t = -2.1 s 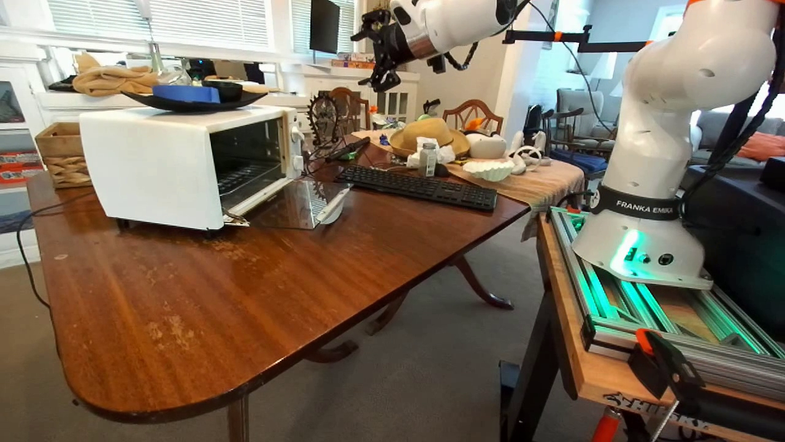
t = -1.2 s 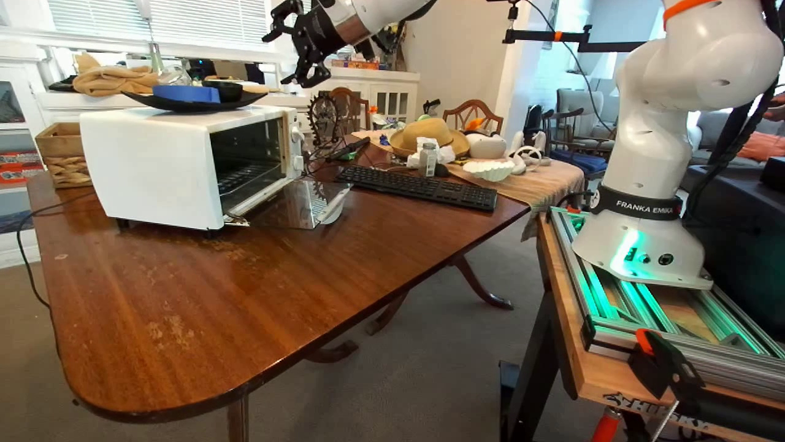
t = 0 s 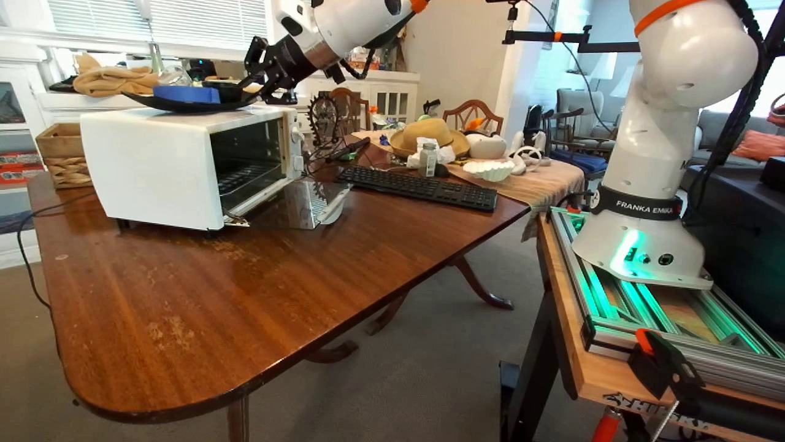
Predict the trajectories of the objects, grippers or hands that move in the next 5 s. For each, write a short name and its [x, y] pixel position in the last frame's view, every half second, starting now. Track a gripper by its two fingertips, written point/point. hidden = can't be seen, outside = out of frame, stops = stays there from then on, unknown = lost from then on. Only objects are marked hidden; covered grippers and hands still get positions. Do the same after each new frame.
black plate: [195, 101] [195, 101] [195, 101] [197, 101] [198, 101] [201, 88] [206, 83] [238, 91] [277, 99] [309, 104] [319, 107]
blue tape roll: [186, 93] [186, 93] [186, 93] [189, 94] [192, 94] [195, 82] [204, 76] [235, 84] [274, 91] [303, 98] [312, 101]
clear glass jar: [188, 81] [188, 81] [188, 81] [190, 81] [193, 81] [197, 68] [206, 62] [238, 69] [278, 76] [308, 83] [318, 87]
small black bowl: [222, 91] [222, 91] [222, 91] [227, 90] [231, 90] [239, 78] [249, 72] [278, 77] [315, 84] [343, 96] [351, 99]
gripper: [240, 86]/[248, 100] [245, 92]/[252, 106] [247, 97]/[252, 107] [248, 103]/[250, 106] [250, 102]/[252, 105] [261, 91]/[263, 94] [270, 83]/[272, 86] [298, 92]/[300, 95] [335, 98]/[336, 101] [362, 113]/[363, 116] [368, 114]/[369, 116]

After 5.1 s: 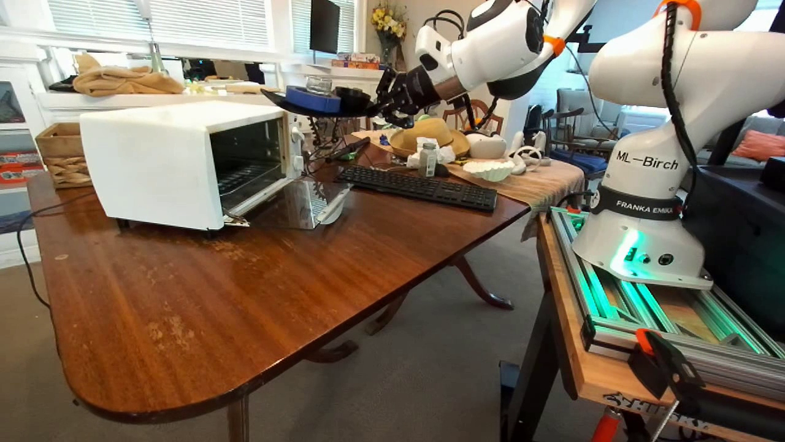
black plate: [320, 107] [327, 123] [334, 140] [310, 144] [287, 156] [271, 161] [270, 161] [272, 169] [256, 168] [240, 168] [231, 160]
blue tape roll: [313, 101] [319, 118] [326, 135] [301, 137] [277, 149] [260, 156] [259, 156] [261, 163] [245, 162] [230, 162] [219, 154]
clear glass jar: [319, 87] [324, 106] [330, 124] [304, 125] [281, 137] [264, 143] [263, 144] [265, 151] [249, 150] [234, 148] [223, 141]
small black bowl: [352, 99] [358, 114] [363, 128] [340, 130] [316, 141] [301, 149] [300, 150] [304, 159] [288, 159] [271, 157] [259, 151]
gripper: [368, 114]/[369, 117] [374, 128]/[376, 131] [378, 139]/[379, 141] [356, 138]/[358, 140] [332, 153]/[333, 155] [316, 161]/[317, 164] [316, 161]/[317, 163] [318, 169]/[319, 172] [304, 169]/[305, 172] [286, 170]/[287, 173] [274, 160]/[275, 162]

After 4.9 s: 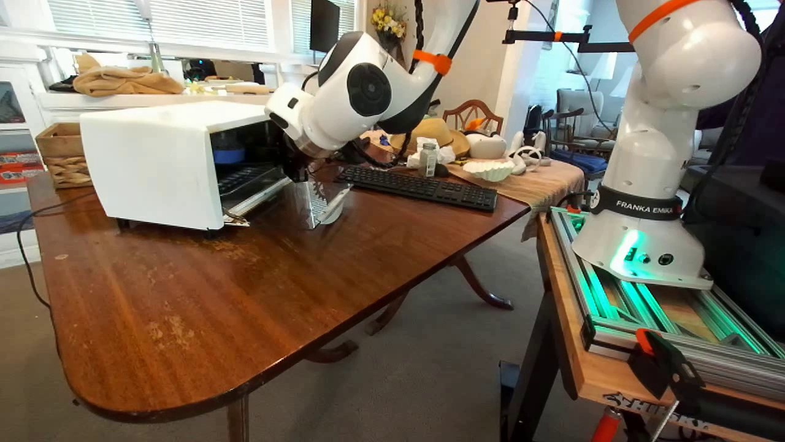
black plate: [232, 161] [224, 157] [221, 161] [219, 167] [217, 170] stops
blue tape roll: [221, 155] [210, 151] [208, 156] [205, 162] [202, 165] stops
clear glass jar: [224, 141] [214, 139] [211, 143] [210, 149] hidden hidden hidden hidden hidden hidden hidden
small black bowl: [260, 151] [251, 148] [247, 150] [245, 153] stops
gripper: [276, 161]/[277, 164] [262, 156]/[263, 159] [256, 160]/[258, 163] [256, 165]/[258, 168] [253, 166]/[254, 169] [248, 166]/[252, 172] [233, 156]/[249, 184] [238, 149]/[262, 191] [242, 159]/[278, 206] [280, 211]/[324, 251] [328, 219]/[364, 254]

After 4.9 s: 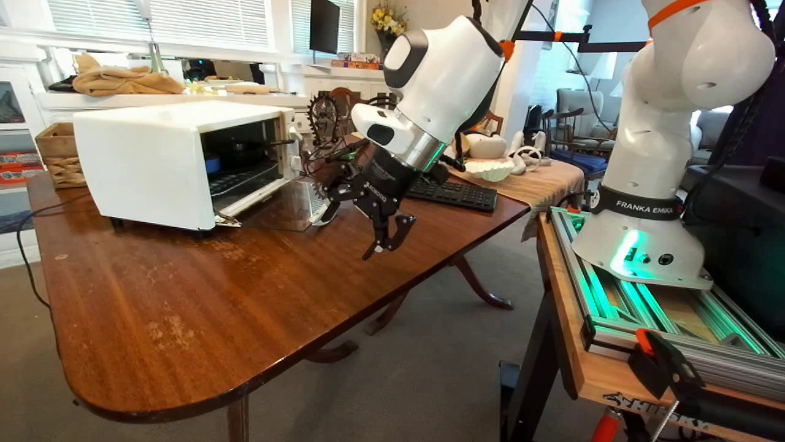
gripper: [326, 223]/[364, 257] [327, 211]/[361, 246] [323, 207]/[355, 240] [307, 205]/[339, 237] [302, 198]/[332, 230] [294, 191]/[323, 223] [291, 188]/[319, 222] [295, 140]/[319, 179] [302, 101]/[323, 142] [305, 148]/[332, 189] [309, 182]/[336, 219]

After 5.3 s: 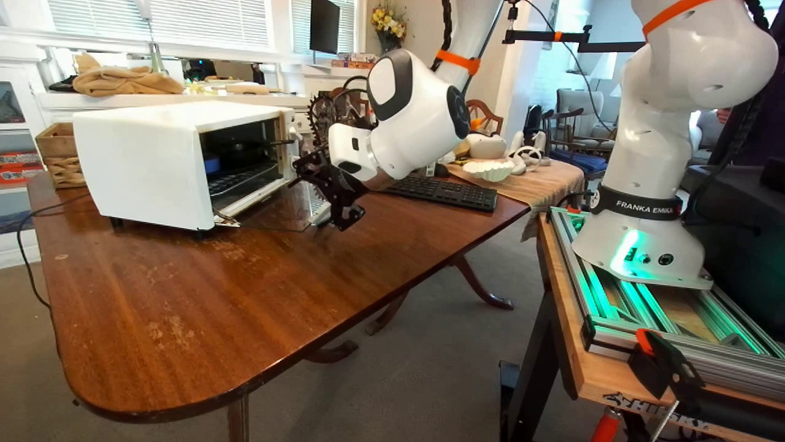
glass oven door: [283, 205] [283, 205] [282, 203] [277, 191] [262, 172] [255, 165] stops
gripper: [291, 188]/[318, 223] [268, 206]/[299, 241] [261, 198]/[294, 231] [250, 173]/[284, 208] [229, 117]/[264, 159] [225, 71]/[258, 118] [242, 70]/[272, 114] [252, 70]/[281, 113] [274, 98]/[301, 145] [282, 96]/[306, 140] [285, 99]/[305, 139]

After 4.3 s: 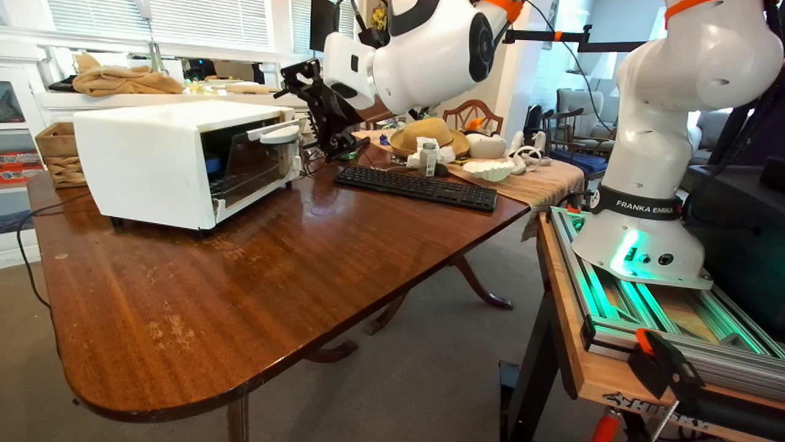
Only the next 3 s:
gripper: [276, 97]/[303, 144] [288, 95]/[309, 136] [274, 97]/[293, 137] [255, 88]/[272, 128] [247, 90]/[265, 128] [268, 100]/[284, 139] [350, 118]/[354, 158]

